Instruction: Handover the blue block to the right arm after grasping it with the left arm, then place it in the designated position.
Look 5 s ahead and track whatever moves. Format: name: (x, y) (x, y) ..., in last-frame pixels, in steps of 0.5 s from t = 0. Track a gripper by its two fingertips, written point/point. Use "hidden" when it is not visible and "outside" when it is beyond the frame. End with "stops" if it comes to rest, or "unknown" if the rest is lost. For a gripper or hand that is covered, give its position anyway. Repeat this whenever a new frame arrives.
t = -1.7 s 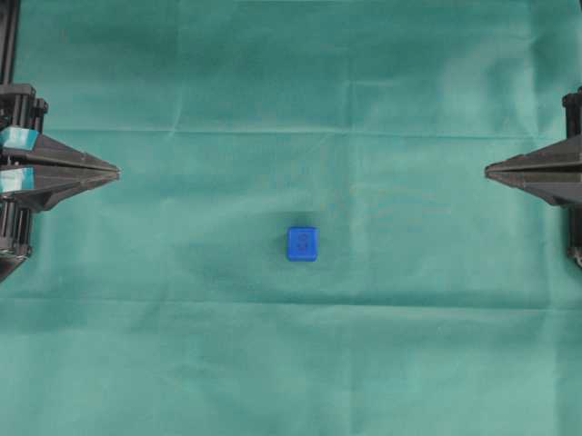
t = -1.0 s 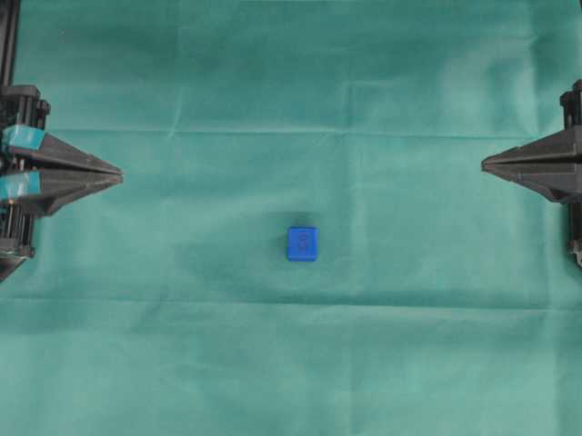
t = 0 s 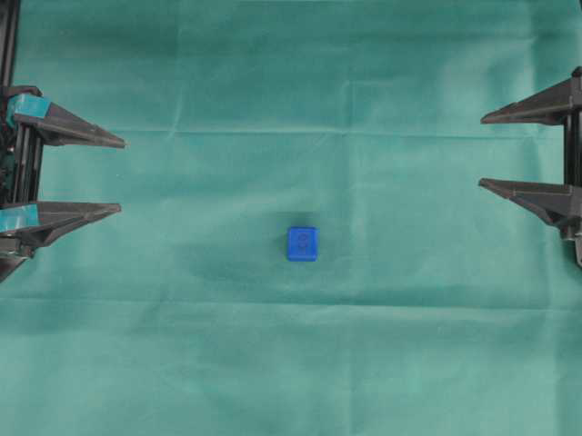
robot's left gripper: (127, 133)/(117, 217) (174, 132)/(167, 217) (257, 130)/(254, 216) (307, 129)/(307, 212) (307, 150)/(308, 227) (308, 157)/(309, 232) (308, 157)/(309, 232) (308, 157)/(310, 232) (310, 161)/(312, 234) (313, 180)/(315, 246) (316, 199)/(317, 261)
robot's right gripper: (493, 191)/(491, 111) (491, 191)/(490, 112) (489, 191)/(487, 112) (486, 191)/(485, 112) (485, 191)/(484, 112) (481, 193)/(480, 114) (481, 192)/(480, 114) (480, 193)/(479, 114) (480, 193)/(479, 115) (477, 194)/(476, 116) (473, 196)/(472, 118)

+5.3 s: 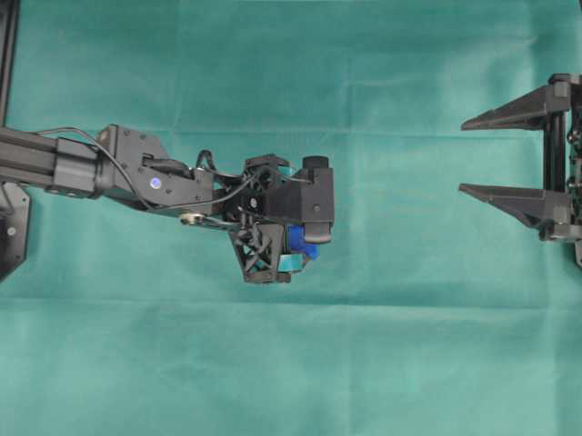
blue block: (302, 243) (303, 243) (302, 241) (302, 241) (303, 230) (303, 213) (297, 193) stops
robot's left gripper: (315, 206)/(315, 265) (313, 210)/(314, 268) (312, 228)/(312, 255) (312, 228)/(312, 255) (313, 221)/(314, 250) (315, 198)/(315, 232) (312, 181)/(312, 219) stops

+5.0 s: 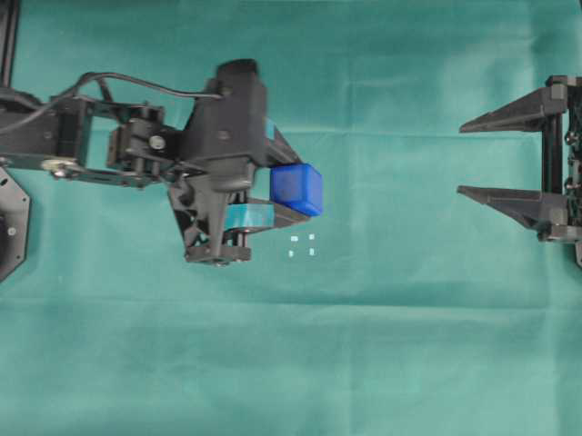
blue block: (296, 190) (278, 174) (273, 172) (273, 172) (273, 172) (273, 172) (273, 171) stops
robot's left gripper: (312, 177)/(312, 215) (296, 159)/(295, 201) (292, 156)/(290, 199) (292, 157)/(290, 199) (292, 157)/(290, 199) (292, 157)/(290, 199) (292, 157)/(290, 199) (292, 152)/(291, 194) stops
robot's right gripper: (469, 197)/(469, 121) (469, 198)/(469, 121) (469, 198)/(469, 121) (469, 198)/(469, 122) (468, 192)/(471, 105) (469, 171)/(482, 87) (462, 192)/(473, 139) stops

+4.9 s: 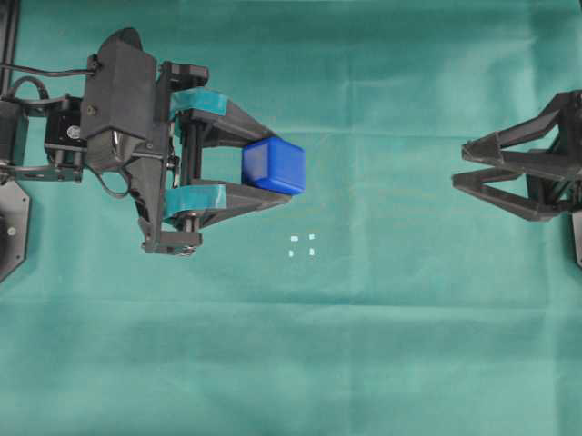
blue block: (273, 166) (273, 166) (272, 166) (272, 166) (272, 166) (270, 162) (270, 160) (270, 160) (270, 161) (280, 158) (300, 153)
robot's left gripper: (291, 151)/(290, 192) (292, 151)/(290, 192) (291, 152)/(289, 193) (291, 152)/(289, 193) (290, 151)/(289, 192) (290, 150)/(289, 192) (289, 148)/(289, 190) (289, 148)/(288, 190) (289, 150)/(288, 196) (286, 139)/(282, 228) (253, 136)/(247, 226)
robot's right gripper: (462, 190)/(474, 142) (441, 190)/(448, 142) (371, 191)/(361, 144) (305, 196)/(282, 150) (273, 200)/(245, 155) (270, 191)/(250, 157) (270, 183)/(252, 150) (270, 184)/(252, 150) (270, 184)/(252, 150) (271, 184)/(253, 150) (314, 179)/(301, 142)

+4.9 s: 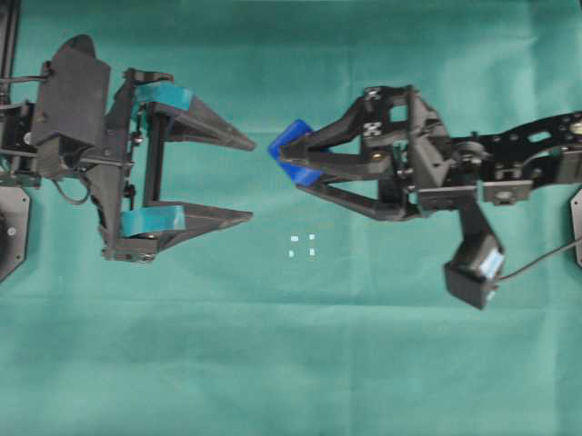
blue block: (298, 153) (309, 155) (317, 153) (321, 149) (322, 151) (322, 153) (322, 154) (325, 150) (341, 156) (363, 168) (365, 171)
robot's right gripper: (308, 178)/(294, 142) (317, 180)/(305, 140) (314, 188)/(310, 128) (314, 172)/(319, 117) (314, 175)/(319, 119) (314, 176)/(319, 121) (314, 177)/(319, 121) (314, 177)/(319, 121) (331, 174)/(342, 125) (351, 188)/(364, 144) (351, 189)/(364, 145)

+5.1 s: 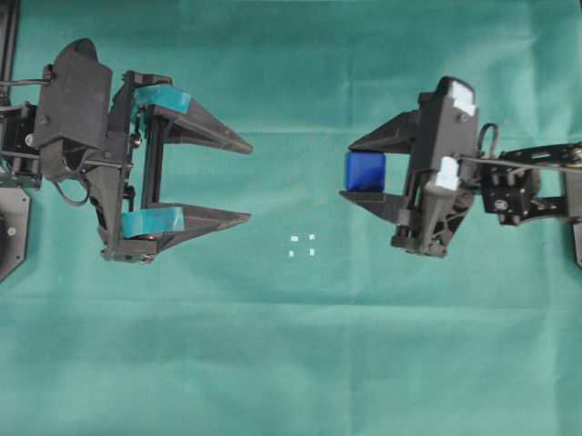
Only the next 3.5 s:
blue block: (365, 172) (339, 201) (313, 224) (298, 242) (295, 244) (293, 246) (299, 244) (299, 242)
robot's right gripper: (350, 190)/(363, 146) (324, 222)/(333, 181) (300, 241)/(308, 203) (286, 256)/(293, 220) (284, 259)/(291, 223) (282, 262)/(288, 226) (282, 268)/(295, 213) (281, 258)/(296, 202)

